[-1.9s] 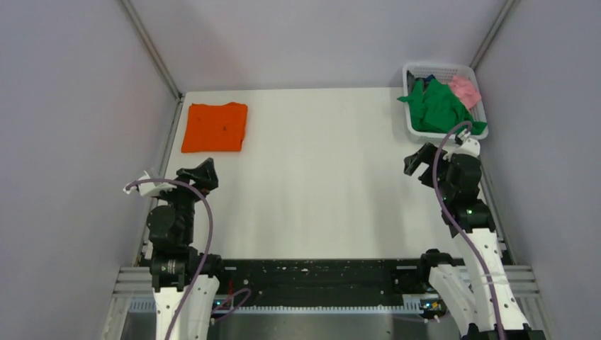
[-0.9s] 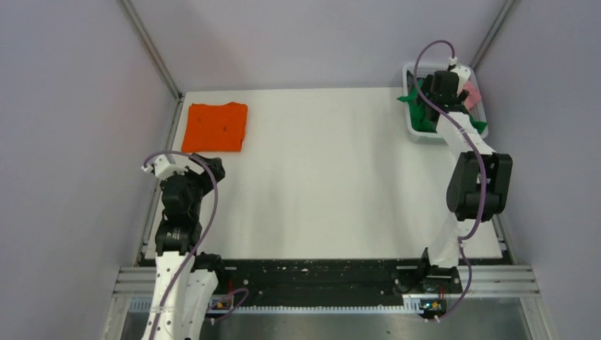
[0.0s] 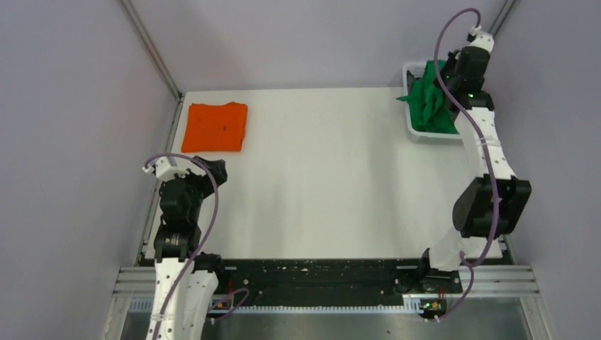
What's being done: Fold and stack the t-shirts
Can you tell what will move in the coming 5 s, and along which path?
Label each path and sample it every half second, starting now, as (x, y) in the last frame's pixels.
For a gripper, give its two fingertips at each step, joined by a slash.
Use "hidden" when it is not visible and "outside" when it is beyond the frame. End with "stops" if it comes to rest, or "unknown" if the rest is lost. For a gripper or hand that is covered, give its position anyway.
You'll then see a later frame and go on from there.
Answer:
green t-shirt: (436, 101) (348, 113) (319, 163) (324, 183) (325, 185) (325, 185) (324, 187) (319, 191) (321, 190) (315, 191) (314, 190)
robot's left gripper: (202, 176)/(222, 161) (204, 177)/(223, 161) (207, 183)/(225, 167) (233, 200)/(251, 185) (258, 214)/(276, 203) (272, 199)/(272, 199) (267, 202)/(267, 202) (264, 205)/(264, 205) (261, 203)/(261, 203) (254, 196)/(254, 196) (254, 199)/(254, 199)
robot's right gripper: (438, 73)/(438, 73) (358, 44)/(359, 44) (354, 105)/(354, 105) (381, 160)/(407, 168) (310, 176)/(331, 164) (294, 180)/(310, 167) (305, 171)/(314, 165) (307, 177)/(308, 177) (317, 155)/(318, 155) (326, 161)/(331, 159) (309, 198)/(320, 191)

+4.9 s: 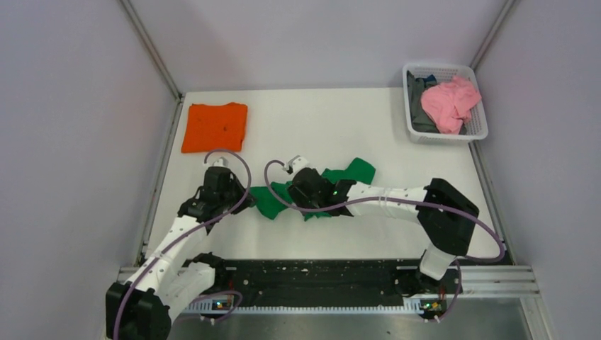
green t-shirt: (314, 190) (313, 185) (307, 162) (295, 175) (290, 183) (296, 169) (296, 168) (298, 168) (307, 165) (311, 162) (312, 162)
robot's left gripper: (255, 199)/(255, 199) (250, 199)/(250, 199) (198, 132)/(198, 132) (149, 127)/(149, 127) (227, 88)/(227, 88) (250, 111)/(274, 103) (291, 204)/(315, 202) (281, 218)/(306, 212) (263, 210)/(286, 200) (257, 189)/(281, 180) (237, 227)/(258, 216)
robot's right gripper: (300, 203)/(313, 193) (343, 179)/(343, 179) (431, 93)/(432, 93) (492, 90)/(493, 90) (405, 146)/(406, 146) (399, 170)/(426, 182) (356, 168)/(379, 170) (343, 156)/(364, 158) (375, 147)/(393, 158) (392, 148)/(414, 160) (405, 170)/(428, 184)

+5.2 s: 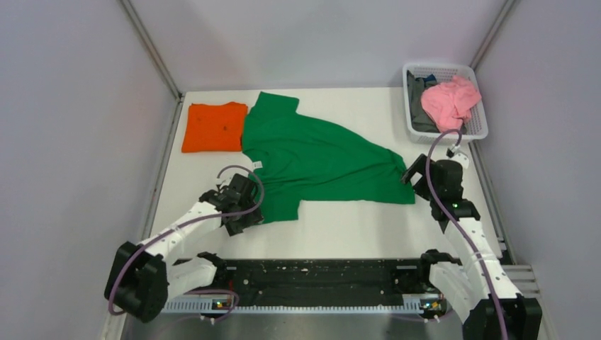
green t-shirt: (312, 162) (312, 162) (312, 162) (312, 162) (312, 162) (312, 162) (312, 161) (306, 149) (306, 152) (282, 209) (318, 216)
robot's left gripper: (242, 231)/(259, 222) (247, 225)/(261, 217) (251, 218)/(258, 215) (258, 214)/(258, 214) (258, 214)/(258, 214) (258, 213)/(258, 213) (257, 214)/(257, 214) (240, 153)/(240, 153) (140, 116)/(140, 116) (119, 108)/(119, 108) (238, 89)/(238, 89)
robot's right gripper: (404, 173)/(428, 188) (402, 178)/(425, 193) (402, 178)/(425, 192) (403, 181)/(427, 195) (406, 195)/(420, 204) (406, 191)/(415, 198) (407, 196)/(408, 197) (412, 151)/(412, 151) (452, 106)/(452, 106) (486, 122)/(486, 122) (424, 136)/(424, 137)

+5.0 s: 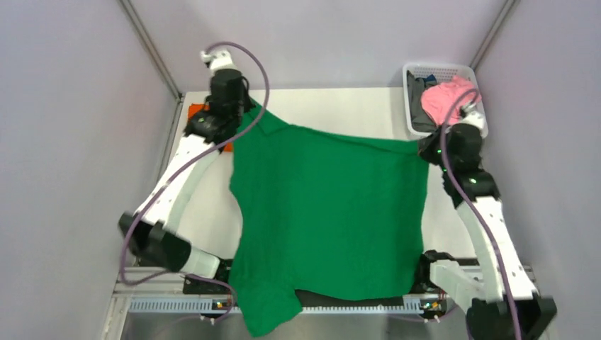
green t-shirt: (321, 216) (317, 206) (317, 202) (317, 202) (317, 202) (318, 198) (320, 195) (320, 193) stops
robot's left gripper: (241, 94)/(241, 94) (261, 108)/(261, 108) (253, 100)/(272, 96) (259, 127)/(281, 118) (293, 178)/(315, 174) (289, 180)/(311, 175) (288, 180)/(311, 174) (280, 164)/(304, 158) (269, 149)/(284, 142) (276, 138)/(284, 134) (284, 120)/(284, 120)
robot's right gripper: (420, 140)/(420, 141) (400, 150)/(401, 151) (397, 132)/(408, 139) (369, 137)/(392, 146) (343, 145)/(365, 151) (344, 133)/(366, 140) (353, 111)/(373, 120) (353, 121)/(375, 126) (353, 165)/(375, 170) stops

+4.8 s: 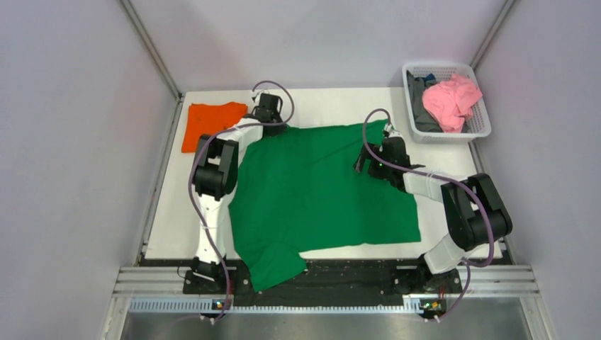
green t-shirt: (320, 191) (319, 188) (319, 188) (319, 188) (319, 187) (319, 168) stops
robot's left gripper: (281, 130)/(281, 130) (288, 104)/(306, 97) (269, 111)/(293, 104) (255, 166)/(279, 159) (259, 167)/(282, 159) (260, 149)/(281, 139) (264, 173)/(289, 166) (254, 249)/(270, 245) (255, 257)/(262, 255) (260, 248)/(260, 248) (263, 245)/(263, 245)
robot's right gripper: (354, 166)/(377, 172) (356, 166)/(378, 171) (362, 167)/(386, 173) (372, 175)/(397, 183) (371, 179)/(395, 187) (371, 159)/(394, 168) (391, 164)/(415, 175) (397, 177)/(421, 190) (396, 179)/(421, 192) (398, 179)/(422, 193) (401, 199)/(422, 213)

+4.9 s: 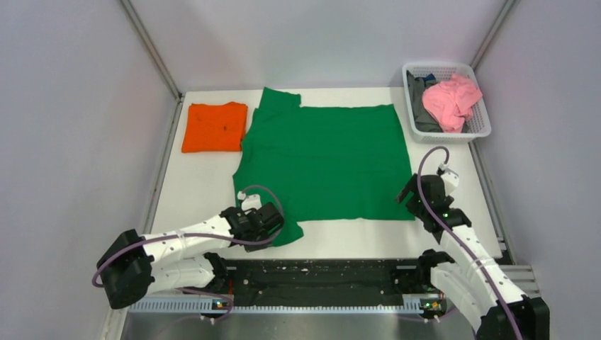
green t-shirt: (319, 168) (319, 168) (319, 168) (319, 168) (322, 161) (322, 152) (322, 146) (322, 144) (322, 144) (321, 157) (325, 195)
robot's left gripper: (262, 245)/(262, 245) (263, 240)/(263, 240) (262, 239)/(262, 239) (264, 235)/(264, 235) (272, 194)/(272, 194) (264, 154)/(264, 154) (259, 134)/(259, 134) (249, 128)/(271, 119) (265, 154)/(285, 144) (270, 177)/(290, 167) (265, 222)/(287, 213)
robot's right gripper: (401, 195)/(422, 209) (403, 210)/(415, 220) (403, 213)/(415, 223) (406, 211)/(408, 213) (403, 200)/(404, 200) (401, 175)/(401, 176) (404, 163)/(404, 163) (396, 145)/(412, 157) (361, 154)/(384, 164) (356, 172)/(378, 180) (368, 216)/(390, 227)

